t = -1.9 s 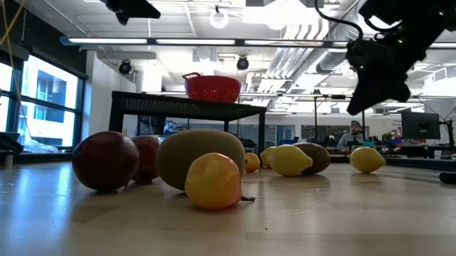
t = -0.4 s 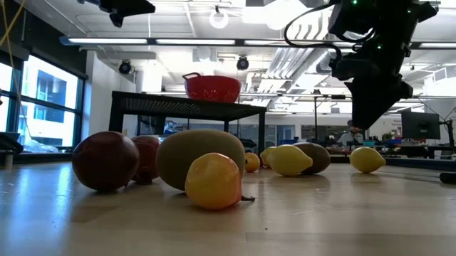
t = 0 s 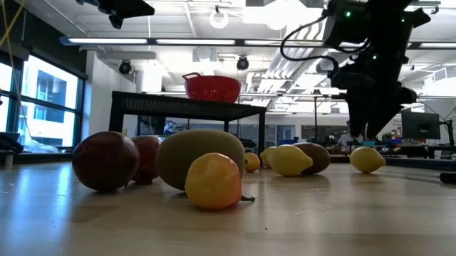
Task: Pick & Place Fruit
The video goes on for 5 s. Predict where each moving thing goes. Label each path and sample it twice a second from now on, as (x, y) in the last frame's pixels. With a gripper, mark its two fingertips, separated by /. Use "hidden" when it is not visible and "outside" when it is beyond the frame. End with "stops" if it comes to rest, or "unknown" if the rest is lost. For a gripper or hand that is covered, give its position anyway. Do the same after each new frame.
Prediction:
yellow lemon: (367, 160) (367, 160) (368, 160) (368, 160) (369, 160) (370, 160) (373, 154) (340, 118) (294, 72) (250, 37) (222, 48)
robot's right gripper: (356, 138)/(370, 140) (354, 155)/(369, 154) (356, 160)/(371, 159) (356, 160)/(371, 159) (358, 164)/(373, 161) (359, 172)/(372, 169) (361, 167)/(373, 165) (326, 125)/(337, 130) (264, 55)/(270, 67) (235, 33)/(242, 44) (205, 54)/(213, 60)

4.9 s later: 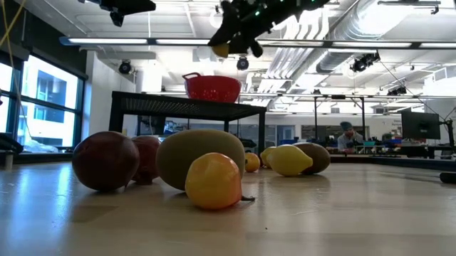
robot's left gripper: (156, 7)/(156, 6) (156, 7)/(156, 6) (156, 7)/(156, 6) (155, 8)/(155, 8) (154, 11)/(154, 11) (154, 11)/(154, 11) (154, 11)/(154, 11) (153, 13)/(153, 13) (157, 28)/(157, 28) (158, 33)/(158, 33) (158, 34)/(158, 33)
robot's right gripper: (208, 45)/(216, 53) (205, 81)/(213, 85) (203, 80)/(212, 85) (215, 45)/(221, 50) (246, 90)/(246, 90) (284, 94)/(284, 94) (303, 111)/(303, 111) (291, 97)/(291, 97) (289, 95)/(289, 95) (293, 99)/(293, 99) (294, 84)/(294, 84)

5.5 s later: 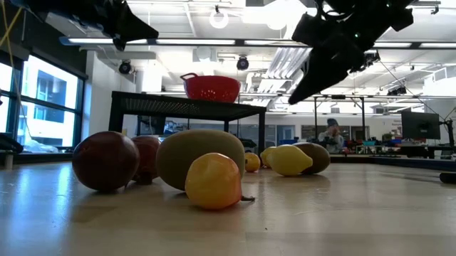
brown kiwi: (309, 158) (309, 158) (309, 158) (309, 158) (310, 158) (309, 158) (301, 138) (289, 100) (273, 43) (262, 37) (261, 30)
robot's left gripper: (158, 34)/(158, 33) (158, 34)/(158, 33) (157, 37)/(157, 36) (157, 37)/(157, 36) (157, 37)/(157, 36) (157, 37)/(157, 36) (157, 37)/(157, 36) (157, 37)/(157, 36) (157, 39)/(157, 38) (160, 33)/(160, 32) (174, 28)/(176, 20)
robot's right gripper: (290, 103)/(289, 103) (302, 100)/(293, 106) (302, 106)/(295, 110) (313, 116)/(303, 119) (315, 151)/(300, 147) (316, 172)/(302, 165) (308, 163)/(298, 157) (289, 105)/(285, 106) (265, 47)/(267, 50) (253, 40)/(258, 44) (252, 31)/(257, 34)

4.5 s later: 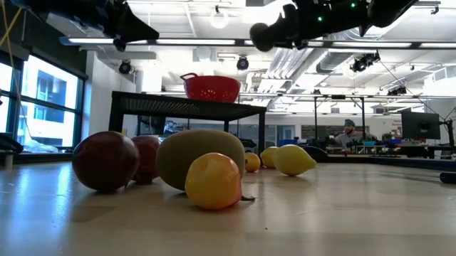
brown kiwi: (262, 37) (261, 30) (249, 24) (217, 45) (212, 63) (210, 76) hidden hidden hidden hidden hidden
robot's left gripper: (160, 33)/(160, 32) (174, 28)/(176, 20) (183, 27)/(187, 21) (171, 10)/(175, 3) (165, 9)/(168, 1) (165, 9)/(168, 1) (165, 9)/(168, 1) (165, 13)/(168, 6) (165, 17)/(168, 9) (166, 26)/(169, 20) (164, 31)/(165, 28)
robot's right gripper: (253, 40)/(258, 44) (252, 31)/(257, 34) (239, 23)/(245, 29) (208, 45)/(215, 49) (203, 70)/(209, 72) (206, 76)/(212, 78) (206, 76)/(213, 77) (224, 43)/(228, 43) (249, 55)/(249, 56) (261, 76)/(261, 76) (268, 105)/(268, 105)

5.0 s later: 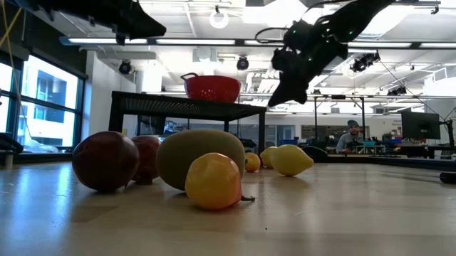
robot's left gripper: (164, 31)/(165, 28) (143, 8)/(144, 5) (140, 12)/(140, 8) stops
robot's right gripper: (268, 105)/(268, 105) (284, 90)/(284, 90) (285, 103)/(285, 103) (286, 123)/(287, 124) (274, 138)/(276, 138) (268, 153)/(271, 150) (265, 150)/(269, 147) (266, 160)/(270, 157) (266, 161)/(270, 157) (271, 115)/(277, 117) (291, 123)/(298, 127)

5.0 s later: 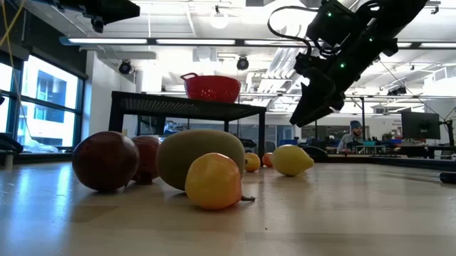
robot's right gripper: (291, 123)/(298, 127) (286, 143)/(288, 143) (284, 141)/(291, 144) (289, 153)/(295, 154) (290, 170)/(295, 169) (288, 169)/(293, 167) (289, 169)/(293, 167) (289, 169)/(293, 168) (288, 168)/(292, 167) (278, 131)/(280, 132) (289, 138)/(292, 141)

